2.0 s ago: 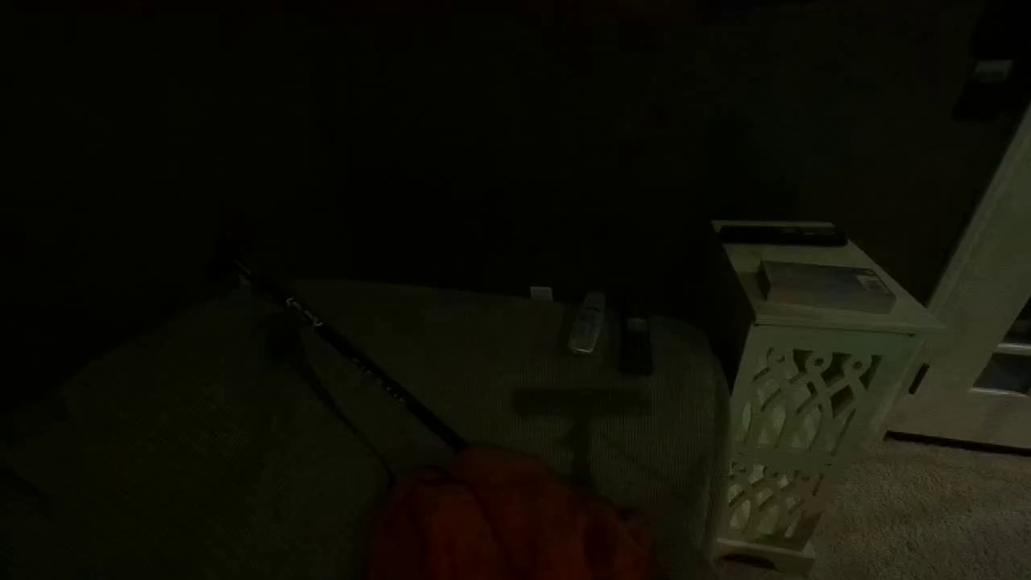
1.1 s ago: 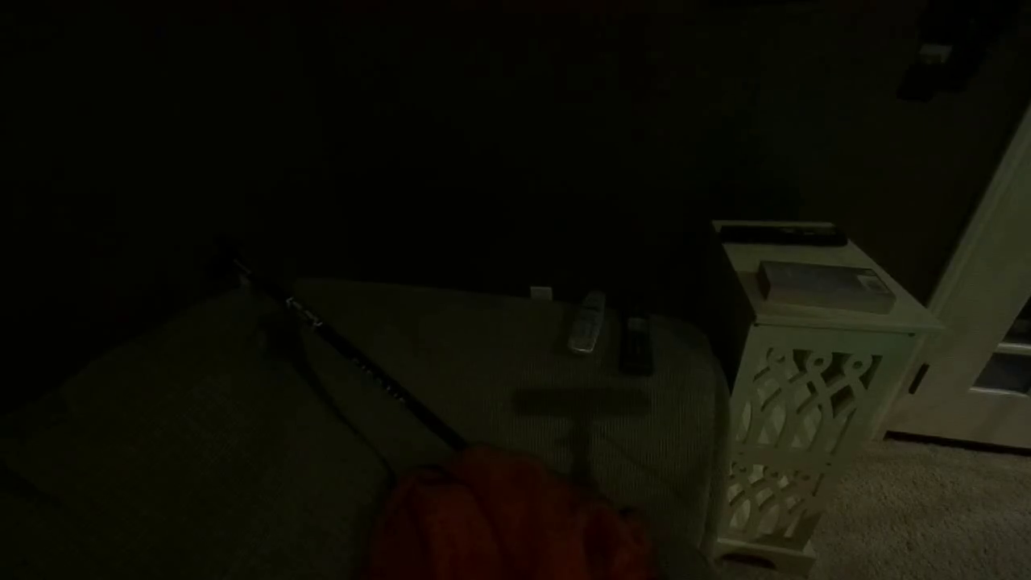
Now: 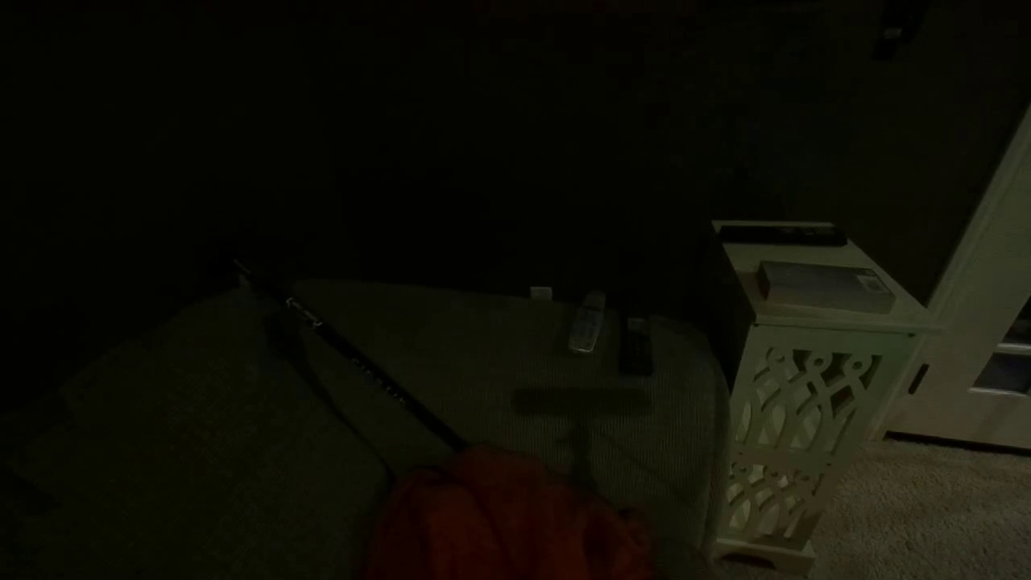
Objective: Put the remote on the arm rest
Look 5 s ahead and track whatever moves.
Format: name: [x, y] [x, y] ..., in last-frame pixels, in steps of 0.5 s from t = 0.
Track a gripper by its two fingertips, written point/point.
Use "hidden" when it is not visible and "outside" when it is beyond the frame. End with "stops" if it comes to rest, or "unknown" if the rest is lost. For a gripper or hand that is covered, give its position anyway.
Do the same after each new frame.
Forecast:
long black remote control: [781, 235] [781, 235] [781, 235] [781, 235] [781, 235] [781, 235] [781, 235] [781, 235] [781, 235] [776, 234] [749, 228]
gripper: [901, 44]/[883, 60] [892, 43]/[872, 59] [875, 78]/[862, 89] [829, 142]/[810, 159] [822, 150]/[801, 167] [813, 210]/[812, 224] [789, 221]/[794, 238] [786, 215]/[796, 232] [791, 230]/[804, 245] [788, 236]/[796, 246] [784, 233]/[792, 242]

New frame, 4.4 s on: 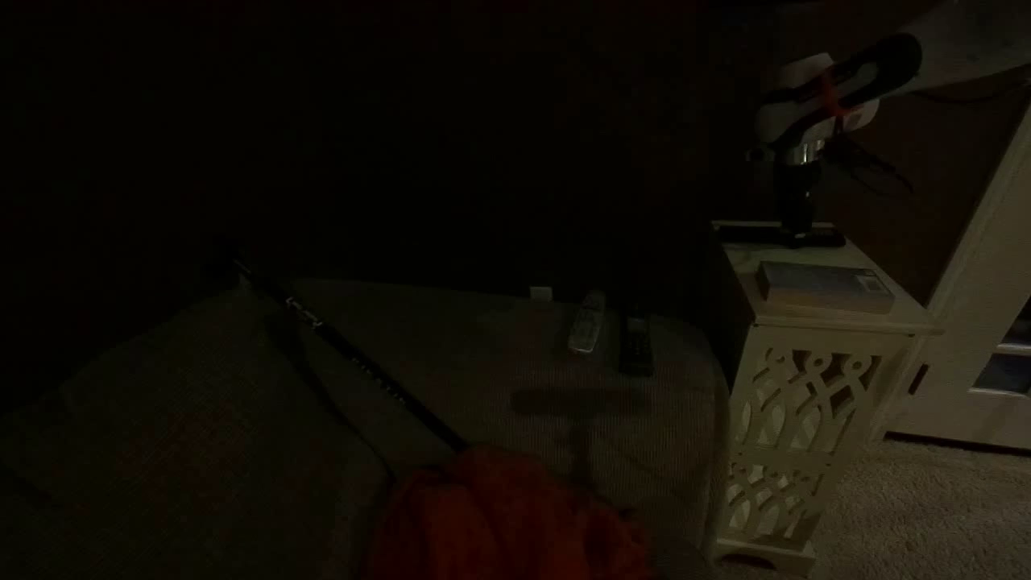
long black remote control: [781, 235] [754, 229] [728, 223] [713, 226] [684, 244] [646, 253] [632, 253] [630, 256] [613, 267] [589, 280] [564, 293]
gripper: [788, 237]/[797, 248] [787, 234]/[794, 244] [745, 223]/[754, 229] [714, 234]/[727, 238] [697, 248]/[702, 252] [647, 267]/[641, 269] [641, 270]/[631, 267] [642, 273]/[632, 270] [610, 281]/[590, 279] [582, 301]/[554, 297] [566, 308]/[536, 295]

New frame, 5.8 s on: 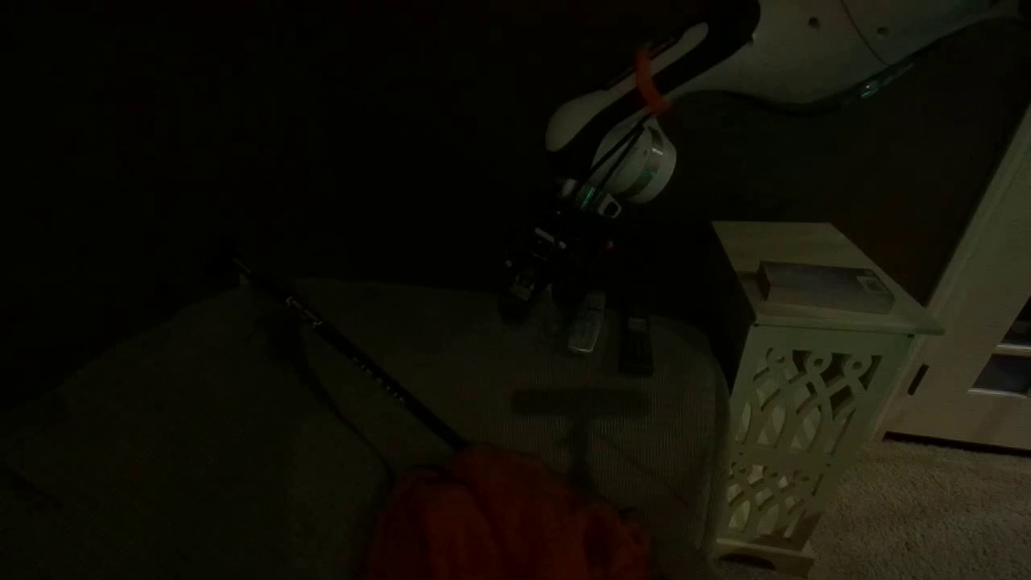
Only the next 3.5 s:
long black remote control: [525, 288] [536, 311] [538, 313] [539, 314] stops
gripper: [537, 295]/[510, 281] [555, 315]/[526, 305] [552, 315]/[523, 307] [559, 316]/[531, 309] [557, 318]/[529, 311] [561, 322]/[532, 315] [568, 313]/[524, 303] [554, 296]/[509, 285]

